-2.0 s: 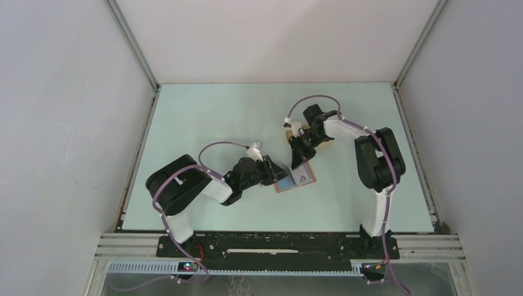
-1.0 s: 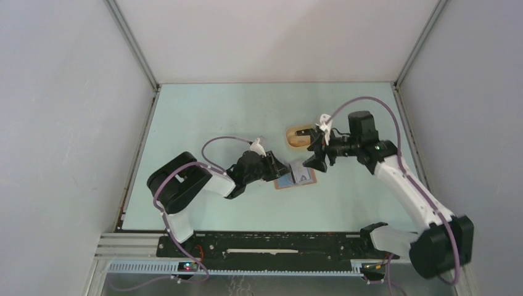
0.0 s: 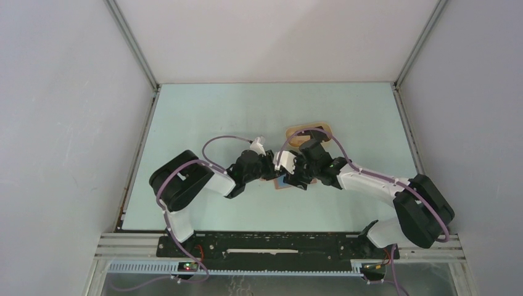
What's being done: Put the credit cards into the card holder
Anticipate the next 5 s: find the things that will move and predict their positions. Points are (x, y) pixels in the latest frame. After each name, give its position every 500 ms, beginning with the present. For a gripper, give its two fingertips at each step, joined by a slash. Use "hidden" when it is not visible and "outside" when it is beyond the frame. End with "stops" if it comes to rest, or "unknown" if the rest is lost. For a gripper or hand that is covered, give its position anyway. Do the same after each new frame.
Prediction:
robot's left gripper: (287, 169)/(291, 168) (287, 169)/(291, 168) (286, 168)/(290, 167) (285, 166)/(290, 164) (285, 161)/(289, 160) (277, 167)/(281, 166) (290, 157)/(294, 157) (303, 163)/(306, 164) (289, 151)/(294, 153) (255, 126)/(274, 132) (273, 142)/(284, 143)
robot's right gripper: (291, 183)/(294, 167) (291, 184)/(295, 168) (293, 179)/(297, 166) (295, 176)/(299, 164) (296, 175)/(301, 164) (302, 172)/(307, 162) (309, 169)/(315, 158) (316, 160)/(323, 150) (309, 132)/(318, 121) (307, 126)/(314, 124) (306, 135)/(313, 135)

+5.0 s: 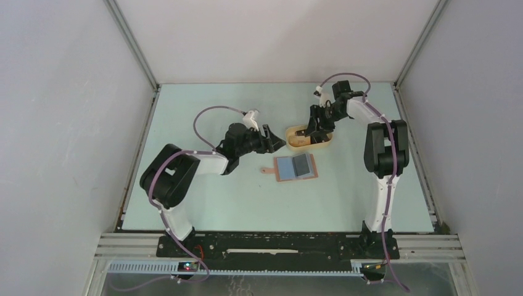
orange credit card: (300, 141) (300, 141) (299, 139) (300, 135) (302, 130) (304, 124) (304, 123) (304, 124) stops
robot's left gripper: (274, 142)/(285, 143) (280, 146)/(289, 146) (280, 148)/(289, 147) (280, 148)/(289, 147) (282, 143)/(290, 142) (288, 129)/(293, 127) (293, 127)/(297, 125) (298, 129)/(299, 128) (298, 131)/(300, 129) (300, 129)/(300, 129) (301, 127)/(301, 127)
robot's right gripper: (306, 135)/(313, 136) (304, 139)/(310, 140) (302, 138)/(307, 139) (299, 138)/(301, 138) (307, 132)/(307, 132) (312, 124)/(312, 124) stops

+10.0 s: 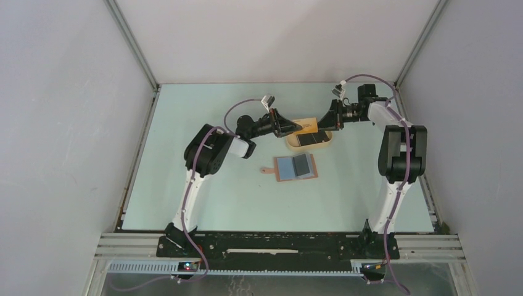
orange credit card: (306, 126) (305, 126) (305, 128) (302, 136) (301, 139) stops
black credit card: (320, 135) (320, 135) (320, 135) (320, 127) (323, 120) (320, 133) (295, 182) (293, 195) stops
robot's left gripper: (302, 127)/(302, 127) (302, 128)/(302, 128) (301, 131)/(302, 129) (299, 131)/(301, 129) (292, 126)/(296, 125) (267, 127)/(275, 130) (259, 149)/(268, 163) (267, 176)/(272, 192) (271, 183)/(277, 199) (286, 184)/(291, 195) (295, 192)/(295, 192)
robot's right gripper: (314, 128)/(314, 128) (312, 127)/(312, 127) (313, 127)/(313, 127) (324, 127)/(324, 127) (332, 120)/(332, 120) (326, 134)/(326, 134) (301, 183)/(301, 183) (301, 192)/(301, 192) stops

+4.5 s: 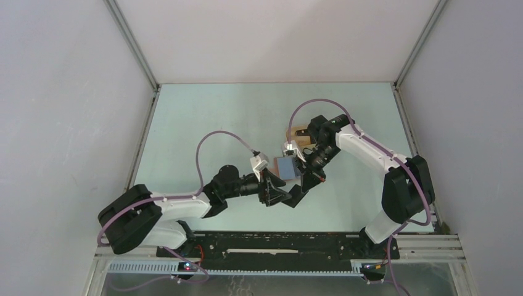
black credit card: (294, 196) (293, 197) (293, 198) (285, 186) (282, 176) (285, 167) (288, 163) (288, 166) (288, 169) (288, 170) (286, 164)
robot's left gripper: (286, 184)/(291, 195) (295, 193)/(295, 193) (292, 195)/(292, 195) (281, 184)/(281, 184) (278, 174)/(278, 174) (281, 167)/(281, 167) stops
robot's right gripper: (302, 191)/(302, 191) (303, 191)/(303, 191) (305, 188)/(304, 182) (306, 181)/(305, 174) (301, 175)/(301, 170) (298, 172)/(297, 168) (292, 171)/(292, 171) (292, 174)/(292, 174) (293, 177)/(293, 177) (294, 179)/(294, 178) (311, 166)/(311, 166)

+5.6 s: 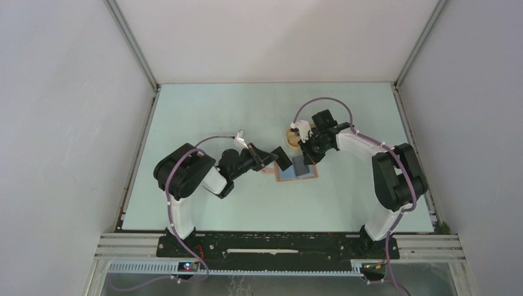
black credit card: (281, 159) (283, 159) (284, 161) (285, 160) (286, 162) (288, 165) (289, 166) (291, 167) stops
robot's left gripper: (277, 155)/(277, 155) (279, 156)/(279, 156) (281, 158)/(281, 158) (282, 156)/(282, 156) (282, 160)/(282, 160) (284, 162)/(284, 162) (287, 163)/(287, 163) (288, 164)/(288, 164) stops

